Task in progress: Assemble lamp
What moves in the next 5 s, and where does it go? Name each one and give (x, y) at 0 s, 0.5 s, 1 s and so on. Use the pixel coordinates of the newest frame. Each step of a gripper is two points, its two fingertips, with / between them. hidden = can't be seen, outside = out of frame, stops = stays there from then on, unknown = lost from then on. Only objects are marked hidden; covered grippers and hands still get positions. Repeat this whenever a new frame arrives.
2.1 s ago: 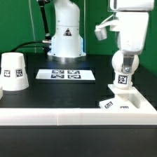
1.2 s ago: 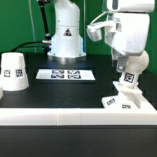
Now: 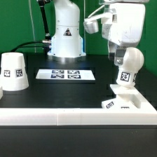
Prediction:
white lamp bulb: (129, 66) (127, 67) (126, 68) (126, 68) (125, 68) (123, 68) (124, 68) (125, 68) (125, 68) (126, 69) (126, 69)
gripper: (117, 64)/(114, 62) (124, 62)/(116, 57) (126, 68)/(119, 62) (130, 72)/(123, 65) (129, 72)/(124, 66) (125, 72)/(125, 66) (118, 71)/(131, 67) (115, 70)/(135, 68) (112, 69)/(137, 69) (113, 67)/(138, 72) (115, 67)/(137, 73)

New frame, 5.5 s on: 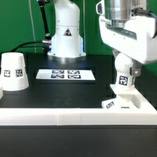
gripper: (121, 66)/(134, 74) (123, 66)/(134, 75) (120, 64)/(141, 71) (115, 66)/(142, 70) (113, 69)/(144, 67) (112, 71)/(140, 66) (120, 72)/(139, 65) (126, 72)/(129, 64) (129, 73)/(123, 65) (132, 73)/(120, 65) (129, 72)/(121, 65)

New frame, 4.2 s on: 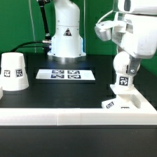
white lamp bulb: (126, 69) (127, 69) (123, 69) (122, 69) (123, 69) (124, 69) (124, 69) (125, 69) (126, 68) (126, 68) (124, 67)
white lamp base: (123, 101) (123, 101) (120, 100) (119, 100) (119, 100) (120, 101) (122, 101) (122, 100) (122, 100) (121, 99) (118, 99)
gripper: (131, 73)/(122, 65) (131, 72)/(120, 65) (125, 72)/(119, 65) (116, 71)/(125, 66) (113, 69)/(130, 67) (110, 68)/(134, 68) (112, 67)/(137, 69) (114, 66)/(138, 70) (119, 65)/(137, 70) (123, 64)/(136, 70) (130, 64)/(134, 70)

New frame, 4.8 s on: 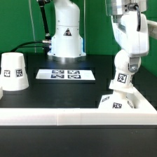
white lamp bulb: (126, 67) (121, 67) (117, 67) (115, 67) stops
white lamp base: (118, 99) (116, 99) (114, 99) stops
gripper: (127, 64)/(133, 71) (130, 64)/(135, 71) (131, 62)/(141, 70) (122, 60)/(143, 66) (120, 60)/(142, 66) (95, 62)/(121, 65) (91, 62)/(117, 65) (52, 62)/(78, 64) (31, 60)/(56, 62) (13, 56)/(39, 57) (13, 53)/(38, 54)

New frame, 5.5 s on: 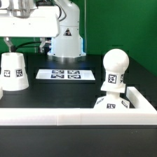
white lamp shade: (13, 72) (13, 72) (13, 72) (13, 71) (21, 68) (42, 56) (55, 44) (65, 39) (88, 31) (109, 34) (122, 42)
gripper: (15, 51)/(38, 51) (13, 56)/(37, 57) (13, 60)/(36, 61) (22, 60)/(25, 61) (24, 61)/(25, 61) (55, 45)/(57, 45) (67, 31)/(68, 31) (73, 28)/(75, 28) (106, 6)/(108, 6) (129, 9)/(131, 9) (139, 27)/(141, 27)

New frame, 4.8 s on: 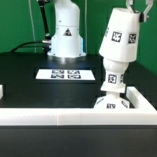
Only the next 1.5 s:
white lamp base: (113, 99) (113, 99) (114, 100) (107, 99)
white lamp shade: (121, 36) (122, 49) (117, 63) (110, 69)
gripper: (138, 20)/(140, 20) (139, 35)/(141, 35) (133, 47)/(135, 47) (129, 51)/(135, 51)

